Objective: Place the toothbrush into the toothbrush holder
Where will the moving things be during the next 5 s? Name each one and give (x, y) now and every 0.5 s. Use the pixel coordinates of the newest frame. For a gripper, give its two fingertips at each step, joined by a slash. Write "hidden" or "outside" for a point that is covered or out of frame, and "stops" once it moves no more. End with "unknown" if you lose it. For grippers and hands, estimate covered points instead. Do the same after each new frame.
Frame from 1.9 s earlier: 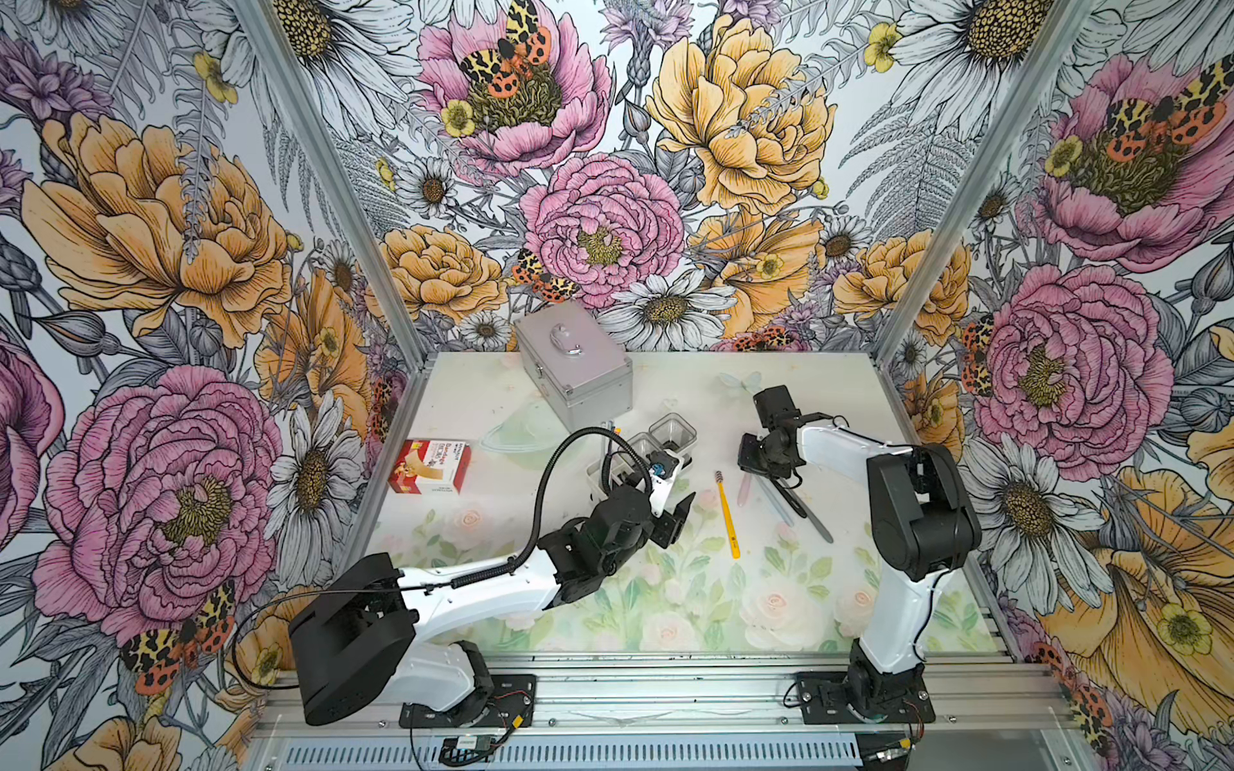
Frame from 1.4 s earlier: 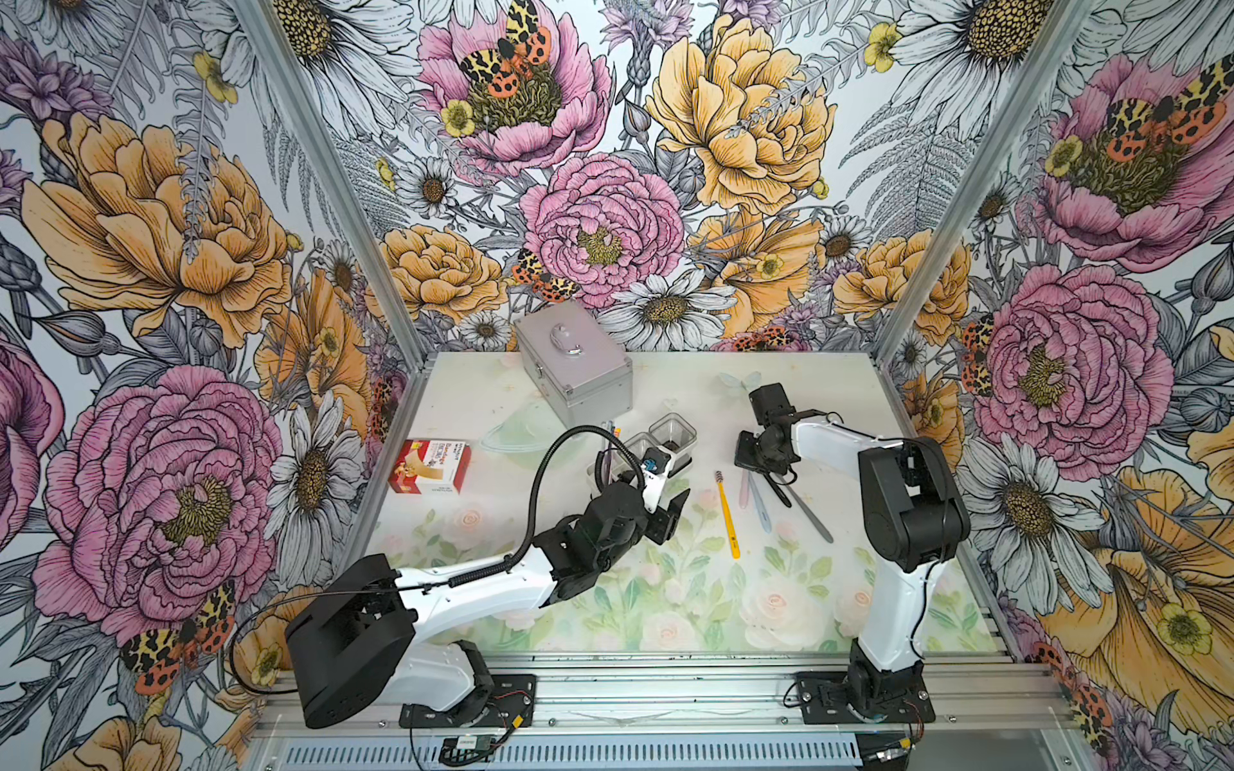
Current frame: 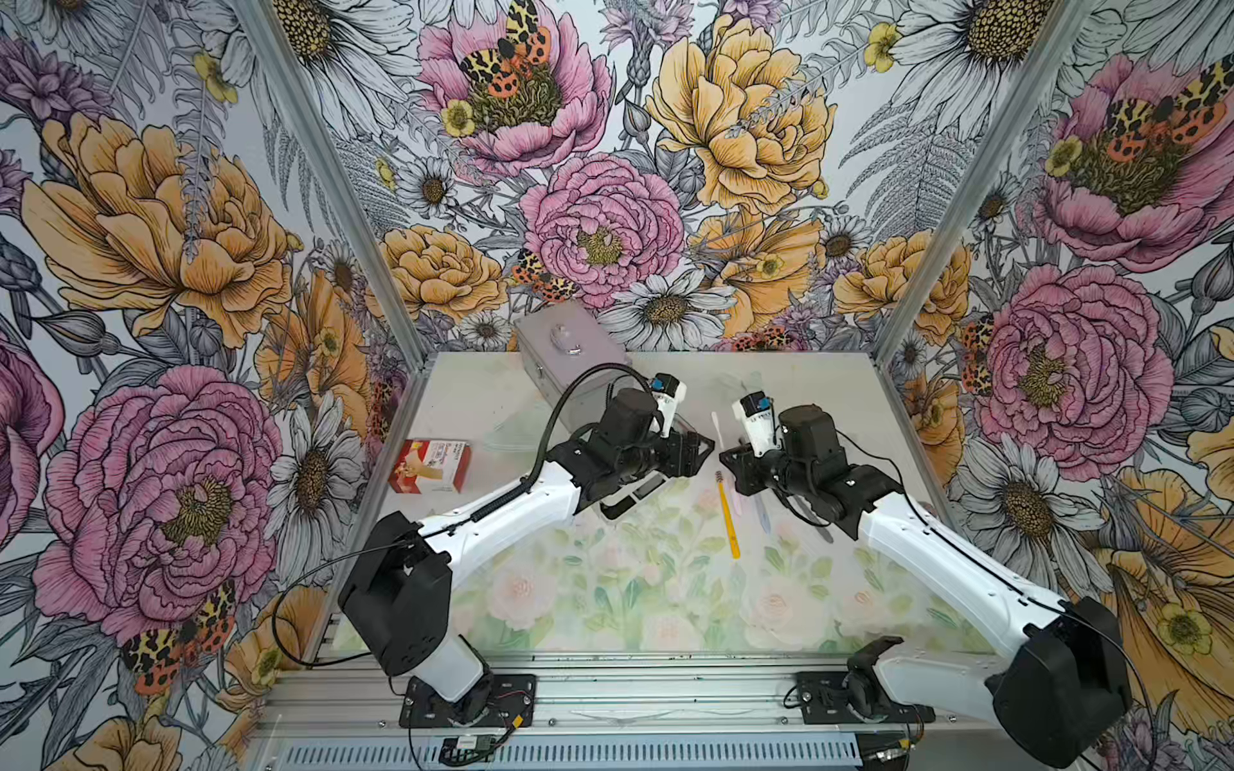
pink toothbrush: (723, 457) (723, 465) (725, 473) (727, 474) (728, 473) (734, 466) (727, 463) (701, 458) (663, 445) (624, 444) (608, 446)
robot's left gripper: (681, 437)/(713, 446) (690, 430)/(720, 437) (700, 426)/(721, 430) (712, 420)/(717, 421) (716, 419)/(720, 420) (712, 418)/(726, 419) (719, 415)/(723, 415) (698, 416)/(702, 416) (664, 387)/(668, 388) (630, 389)/(634, 390) (599, 393)/(604, 394)
robot's right gripper: (721, 457)/(723, 457) (716, 460)/(718, 459) (717, 463)/(719, 462) (716, 463)/(718, 462) (718, 461)/(720, 461) (726, 454)/(728, 453) (720, 453)/(722, 452) (715, 445)/(743, 438) (732, 460)/(763, 454) (747, 463)/(780, 457) (748, 470)/(781, 464)

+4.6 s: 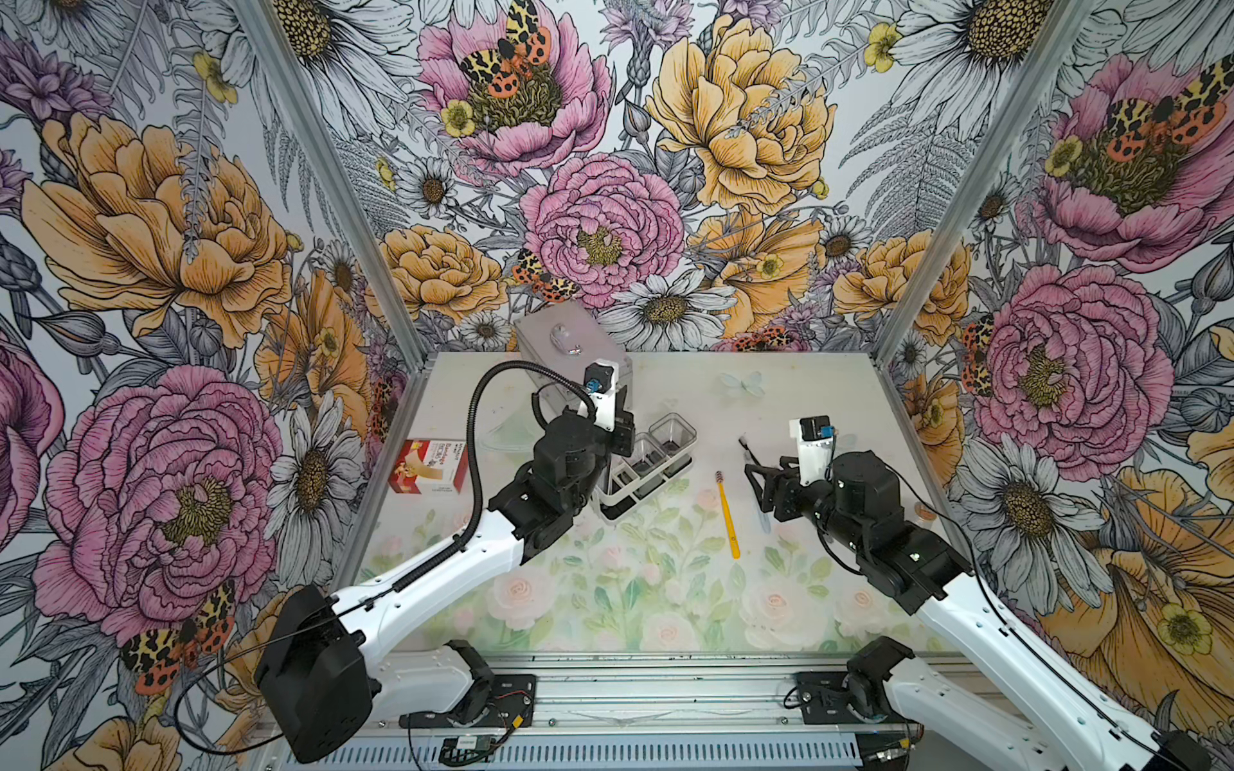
robot's left gripper: (619, 387)/(624, 389) (597, 397)/(602, 398) (596, 416)/(601, 417) (595, 428)/(600, 429) (595, 432)/(599, 433) (590, 440)/(595, 440) (591, 436)/(595, 437) (591, 434)/(618, 440) (607, 426)/(642, 437) (657, 432)/(691, 447) (671, 443)/(704, 460)
robot's right gripper: (747, 467)/(780, 461) (748, 470)/(781, 464) (750, 475)/(783, 469) (749, 475)/(782, 469) (749, 475)/(782, 470) (748, 475)/(781, 471) (747, 474)/(779, 470) (745, 475)/(778, 471) (750, 478)/(782, 476) (772, 484)/(795, 488) (784, 494)/(805, 500)

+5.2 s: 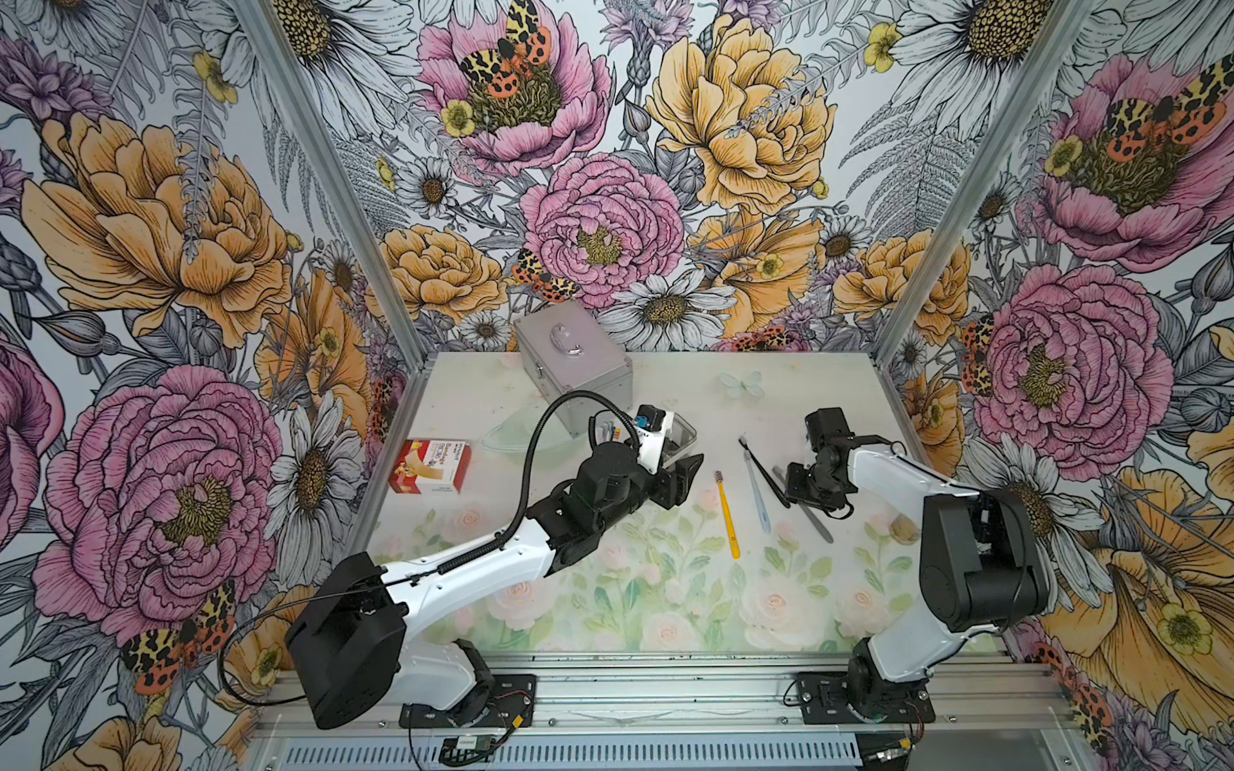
gray toothbrush: (804, 507) (806, 507) (803, 501) (789, 487) (763, 468) (751, 465) (748, 471) (739, 473) (719, 464) (660, 443) (628, 439)
robot's left gripper: (669, 442)/(701, 458) (661, 438)/(693, 452) (662, 438)/(692, 451) (683, 448)/(706, 455) (713, 447)/(736, 454) (728, 441)/(753, 449) (737, 434)/(757, 439) (752, 436)/(754, 437) (738, 431)/(740, 431) (663, 398)/(665, 399) (625, 391)/(627, 392)
robot's right gripper: (786, 497)/(808, 502) (799, 503)/(814, 505) (806, 508)/(811, 508) (786, 488)/(791, 488) (760, 471)/(764, 470) (749, 473)/(753, 473) (745, 471)/(749, 471) (743, 472)/(745, 472) (747, 465)/(761, 463) (755, 472)/(771, 469) (755, 474)/(772, 471)

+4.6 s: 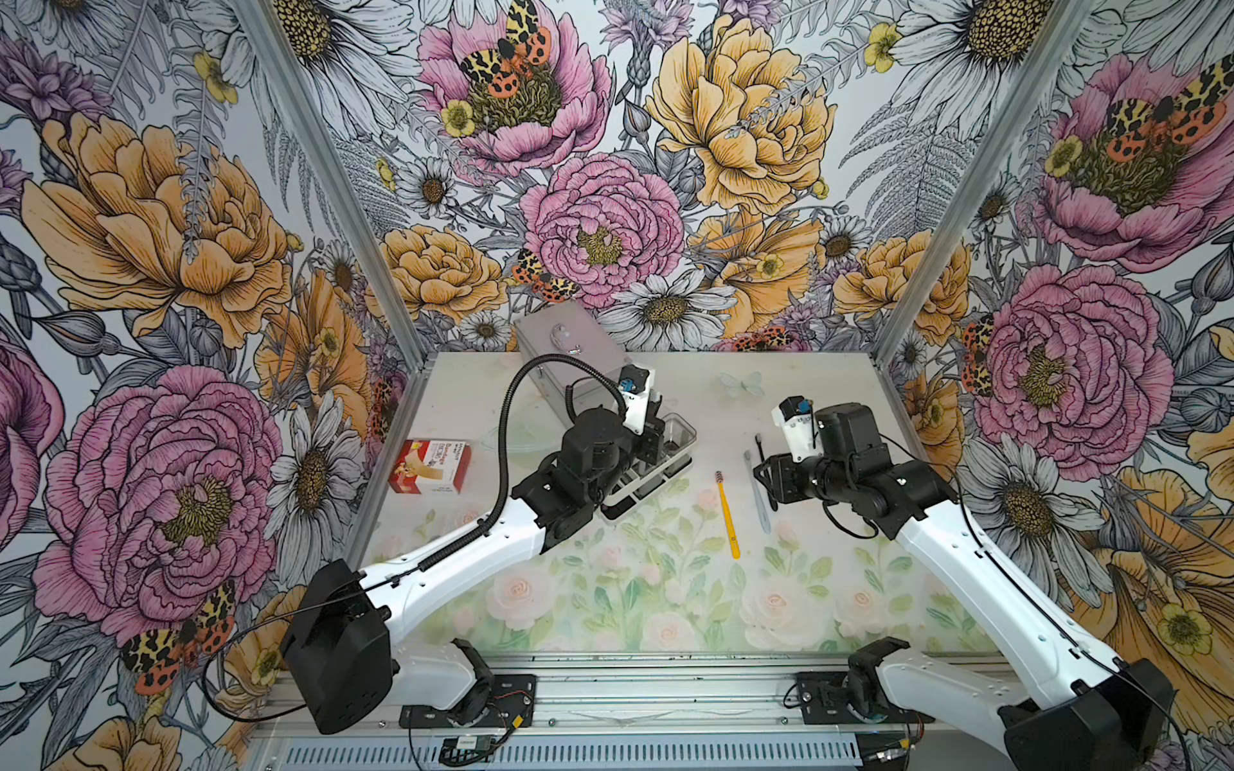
gray toothbrush: (652, 439) (625, 439) (623, 436) (626, 440) (624, 446) (620, 451) (616, 455) stops
robot's left gripper: (656, 397)/(659, 398) (624, 390)/(626, 391) (622, 390)/(624, 390) (624, 400)/(626, 400) (622, 408)/(625, 408) (615, 407)/(630, 410) (622, 410)/(646, 416) (647, 404)/(682, 418) (681, 451)/(710, 474) (691, 462)/(718, 485) (696, 465)/(722, 485)
robot's right gripper: (755, 472)/(771, 469) (755, 474)/(772, 471) (753, 475)/(770, 472) (754, 475)/(770, 472) (754, 475)/(771, 472) (754, 475)/(771, 472) (753, 476)/(770, 473) (761, 495)/(776, 495) (763, 486)/(778, 487) (771, 480)/(783, 481) (780, 476)/(782, 476)

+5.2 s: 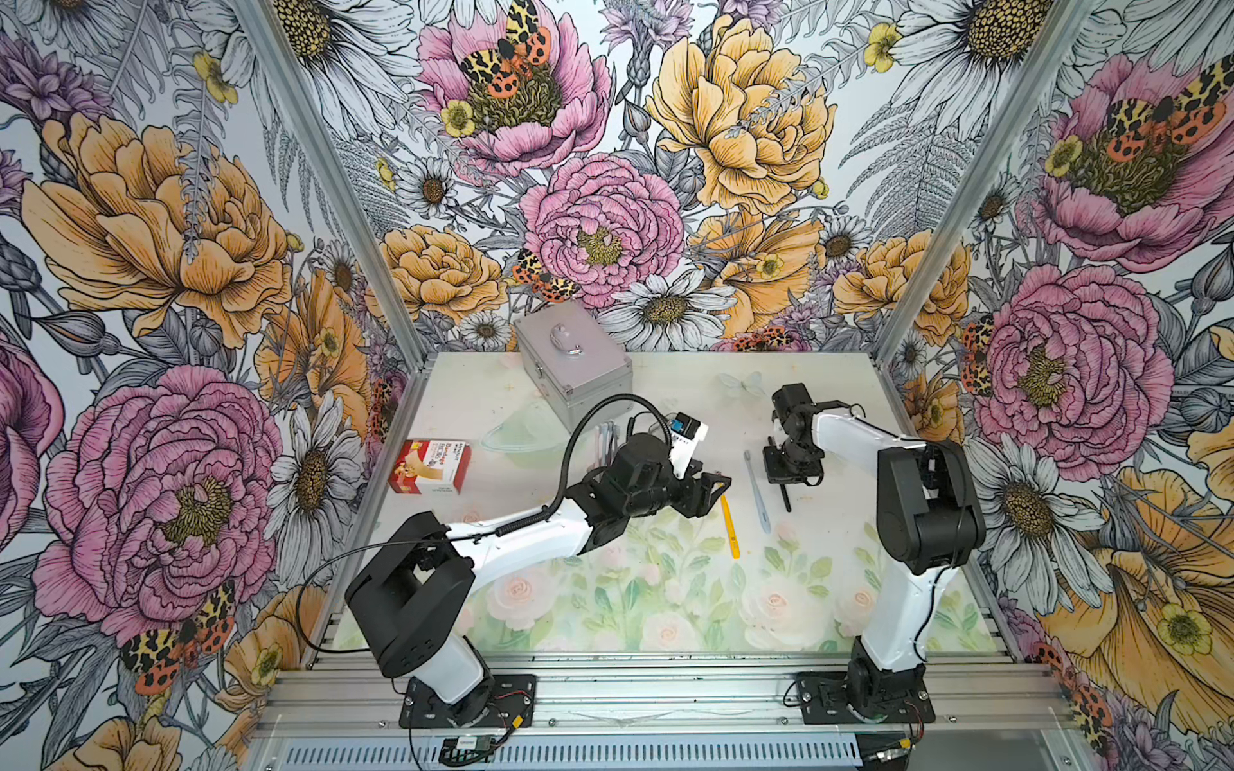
black toothbrush: (779, 474) (772, 461) (764, 455) (757, 459) (745, 465) (721, 475) (681, 461) (642, 447) (624, 437) (624, 442) (627, 451)
robot's left gripper: (702, 466)/(729, 482) (712, 446)/(734, 452) (731, 443)/(754, 448) (740, 440)/(760, 445) (754, 436)/(756, 437) (748, 429)/(751, 430) (696, 391)/(700, 393) (655, 397)/(659, 399) (628, 387)/(632, 388) (630, 395)/(633, 396) (635, 411)/(638, 412)
robot's right gripper: (780, 480)/(782, 480) (773, 468)/(775, 468) (767, 465)/(769, 465) (760, 467)/(762, 467) (756, 469)/(756, 469) (761, 465)/(771, 464) (765, 474)/(788, 471) (770, 481)/(795, 478) stops

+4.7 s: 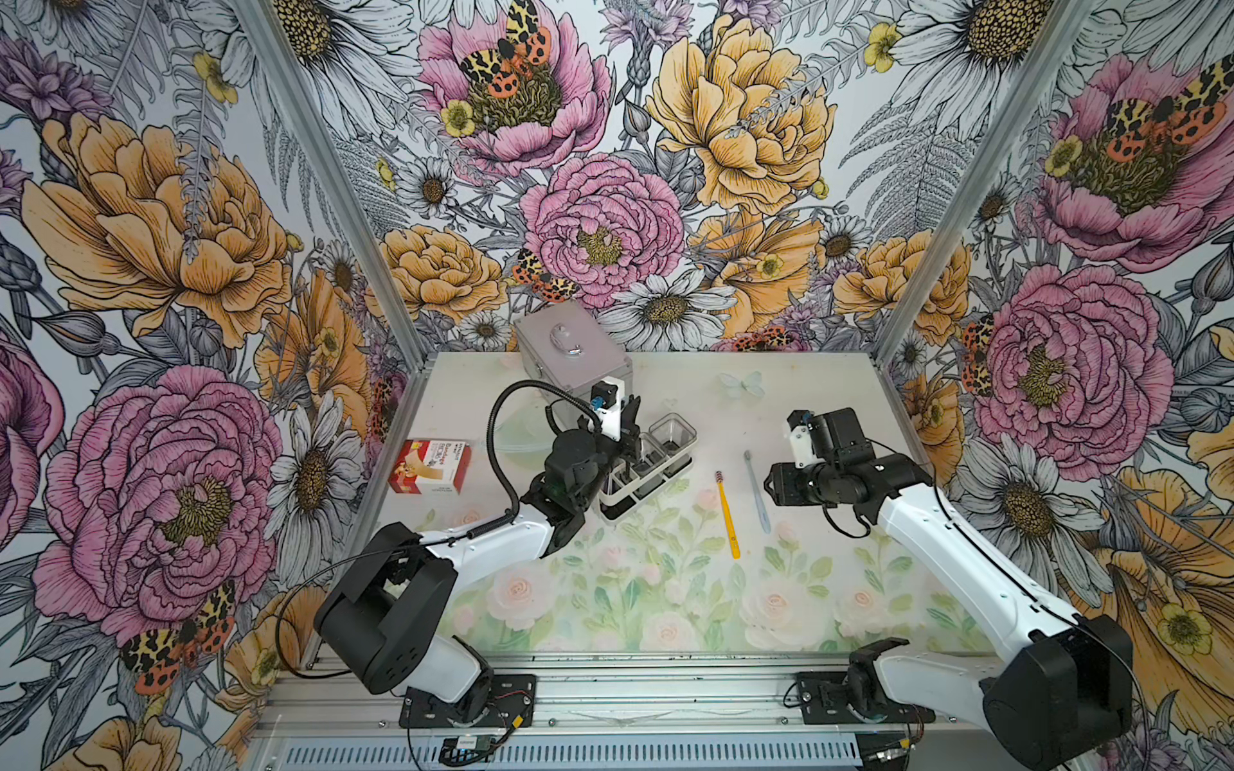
black toothbrush: (627, 445) (627, 455) (629, 464) (633, 473) (627, 501) (600, 579) (607, 586) (607, 586) (609, 586) (615, 586) (622, 578)
robot's left gripper: (634, 398)/(637, 399) (636, 411)/(639, 413) (641, 415)/(644, 417) (652, 421)/(655, 423) (643, 420)/(660, 429) (643, 421)/(669, 435) (649, 482)/(675, 499) (621, 568)/(639, 575) (601, 592)/(621, 597) (613, 582)/(616, 583) (615, 580)/(618, 581)
robot's right gripper: (765, 486)/(790, 485) (764, 483)/(789, 482) (763, 483)/(788, 482) (762, 481)/(787, 481) (761, 482)/(786, 481) (759, 483)/(783, 482) (750, 491)/(774, 490) (749, 483)/(772, 483) (751, 494)/(774, 493) (754, 497)/(777, 497) (748, 507)/(769, 509)

